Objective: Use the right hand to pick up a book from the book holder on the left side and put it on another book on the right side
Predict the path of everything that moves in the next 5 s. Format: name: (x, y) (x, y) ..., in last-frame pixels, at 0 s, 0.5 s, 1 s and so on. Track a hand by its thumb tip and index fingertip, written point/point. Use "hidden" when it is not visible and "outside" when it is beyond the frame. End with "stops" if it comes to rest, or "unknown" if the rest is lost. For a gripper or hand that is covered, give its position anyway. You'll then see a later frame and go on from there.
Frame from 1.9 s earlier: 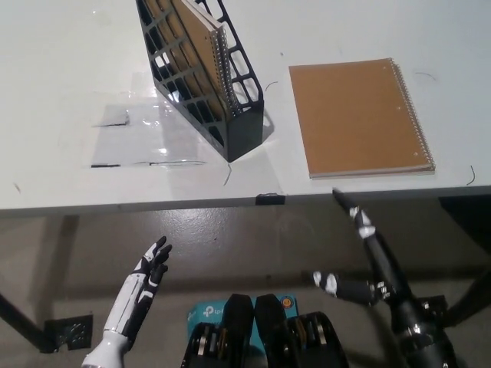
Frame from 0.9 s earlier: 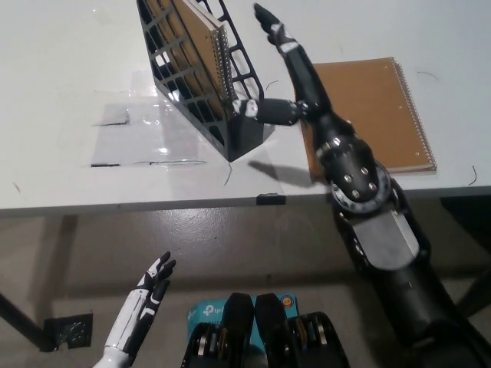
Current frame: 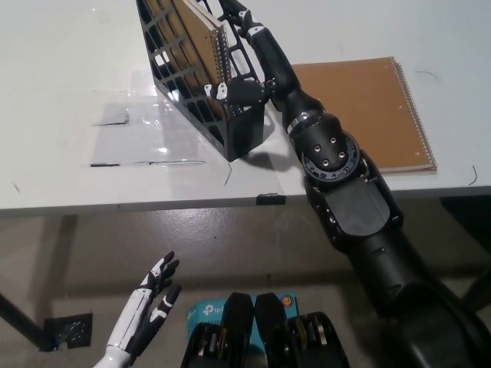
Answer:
brown spiral notebook: (193, 49) (193, 49) (193, 49) (193, 46) (198, 40) (207, 24) (235, 14) (311, 7) (365, 16) (378, 51) (391, 83)
left hand: (179, 286)/(173, 252) (180, 284)/(173, 251) (180, 279)/(174, 247) (183, 274)/(176, 241) (183, 269)/(176, 237) (184, 268)/(177, 236) (188, 266)/(178, 232) stops
right hand: (197, 90)/(217, 0) (185, 82)/(211, 1) (182, 88)/(206, 5) (199, 68)/(217, 20) (212, 54)/(230, 15) (239, 15)/(255, 4) outside outside outside (437, 0)/(428, 8) (431, 0)/(418, 19)

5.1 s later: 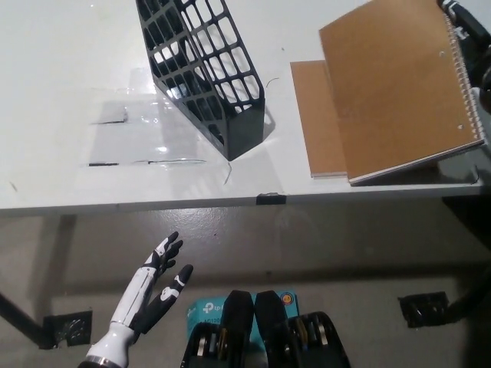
brown spiral notebook: (398, 83) (408, 78) (404, 77) (394, 85) (378, 118) stops
left hand: (190, 265)/(177, 232) (190, 265)/(177, 232) (192, 266)/(177, 232) (192, 266)/(177, 232) (192, 265)/(177, 230) (194, 261)/(178, 225) (182, 247)/(180, 220) (183, 227)/(183, 202) (181, 194)/(183, 165) (183, 257)/(180, 226) (191, 274)/(182, 241)
right hand: (440, 0)/(426, 19) (452, 0)/(437, 15) (447, 0)/(433, 14) (436, 0)/(424, 7) (440, 0)/(439, 0) (449, 0)/(460, 0) (439, 0)/(473, 0) (383, 99)/(428, 33) (303, 194)/(336, 107) (291, 301)/(314, 220) (292, 315)/(312, 238)

